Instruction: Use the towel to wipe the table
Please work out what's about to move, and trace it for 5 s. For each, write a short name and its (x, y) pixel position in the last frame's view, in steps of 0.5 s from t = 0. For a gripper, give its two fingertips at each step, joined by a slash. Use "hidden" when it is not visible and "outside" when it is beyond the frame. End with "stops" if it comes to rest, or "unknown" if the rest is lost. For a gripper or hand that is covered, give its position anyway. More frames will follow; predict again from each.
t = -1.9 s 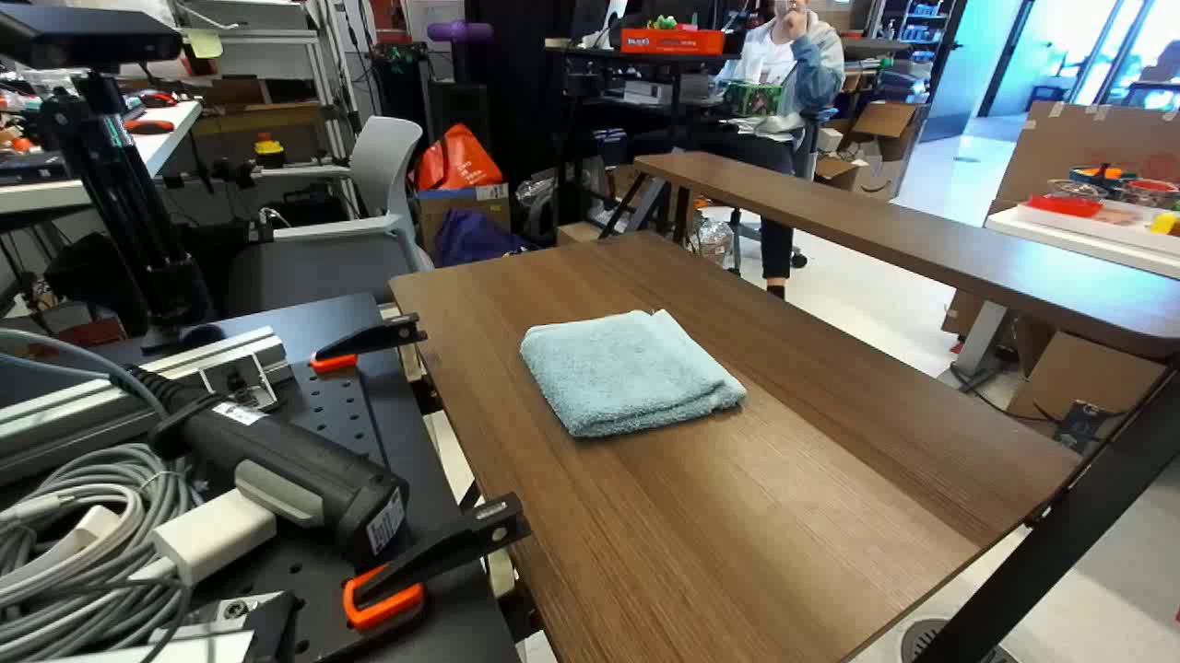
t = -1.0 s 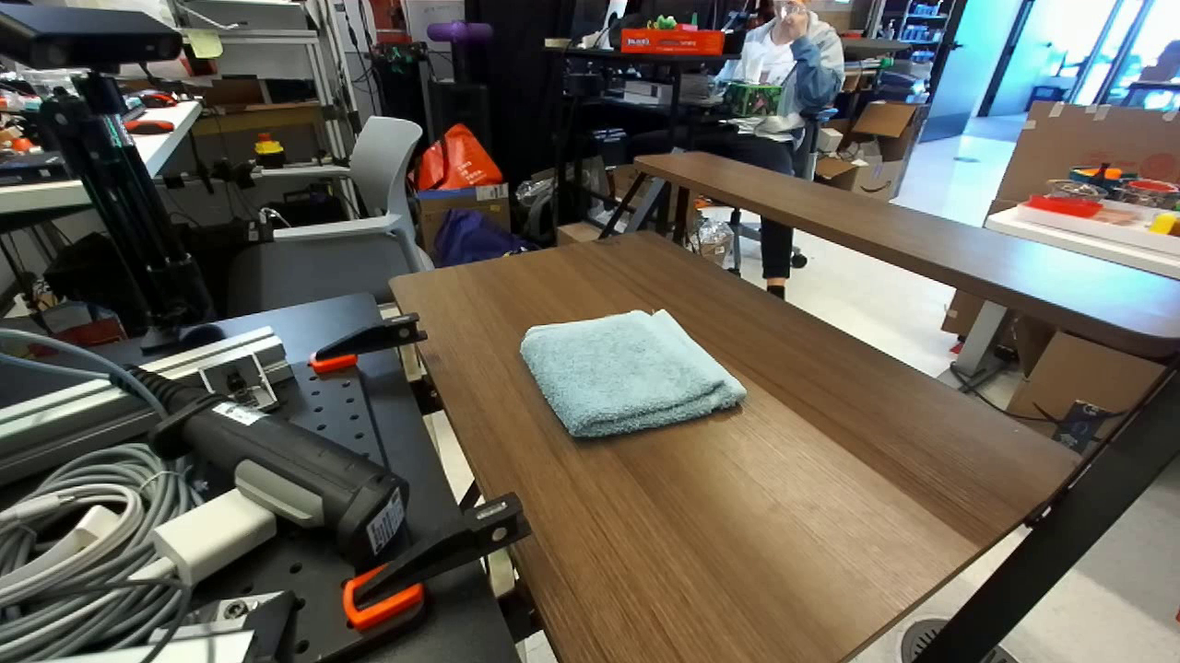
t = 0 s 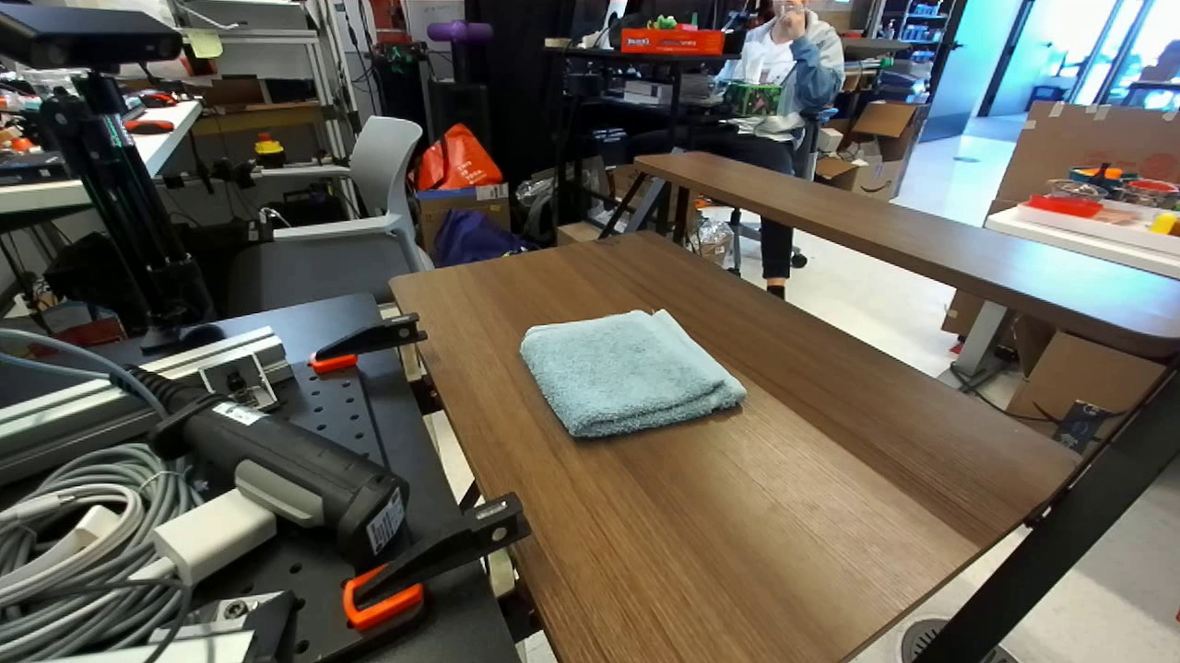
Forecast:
gripper: outside (501, 3)/outside (579, 37)/(551, 9) (639, 228)/(608, 199) (642, 308)/(618, 275) (645, 354)/(625, 314) (641, 373)/(622, 330) stops

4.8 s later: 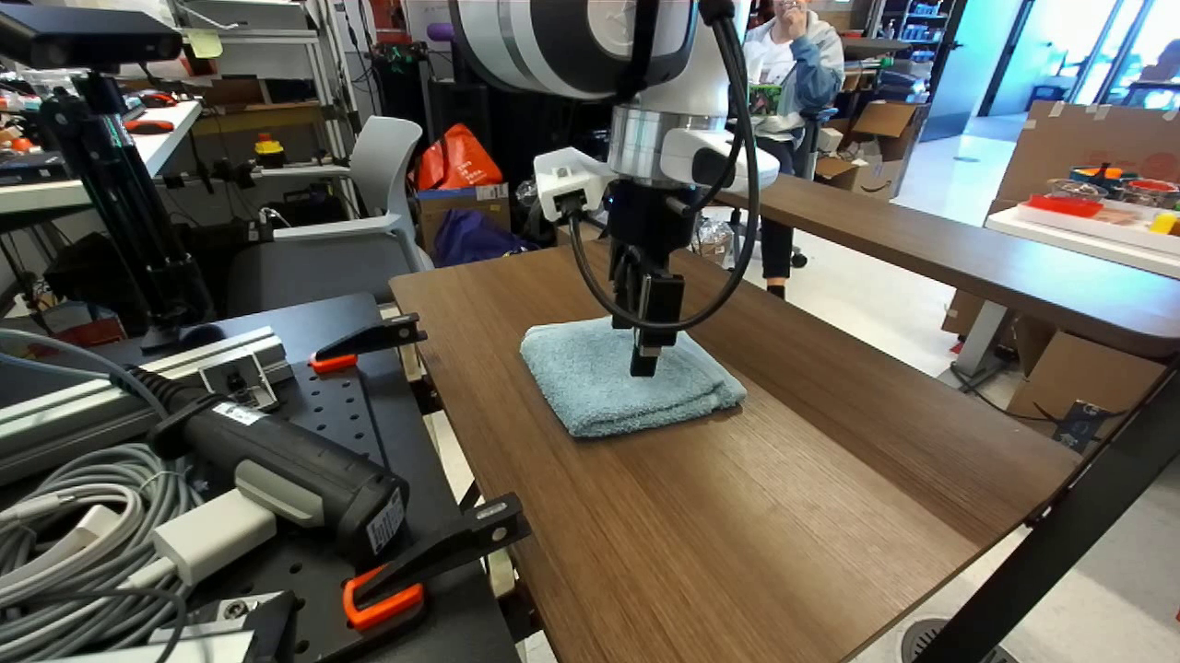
light blue towel: (629, 372) (629, 372) (629, 365) (626, 355) (583, 316) (546, 281) (583, 291) (609, 300) (635, 309) (667, 329) (712, 373)
gripper: (641, 373)/(622, 330) (641, 374)/(622, 330) (628, 394)/(612, 351) (621, 389)/(609, 358) (578, 323)/(575, 315) (544, 299)/(543, 296) (584, 306)/(573, 285) (651, 316)/(636, 283) (659, 343)/(649, 305) (705, 368)/(694, 327) (760, 427)/(747, 380)

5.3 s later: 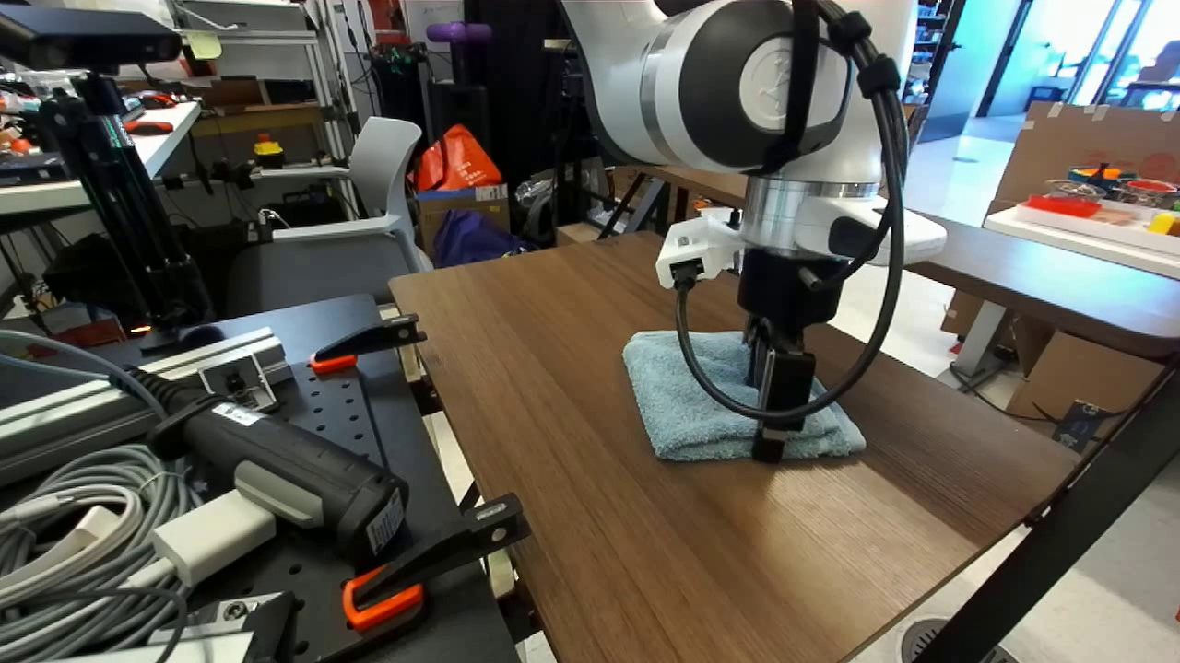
light blue towel: (736, 396) (691, 407) (632, 368) (573, 329) (588, 318) (666, 355) (696, 380) (683, 394) (673, 405) stops
gripper: (766, 458)/(755, 407) (713, 486)/(698, 432) (609, 466)/(593, 421) (580, 372)/(559, 344) (621, 319)/(604, 295) (710, 373)/(694, 339) (750, 448)/(733, 401) (710, 425)/(695, 375) (654, 358)/(638, 307) stops

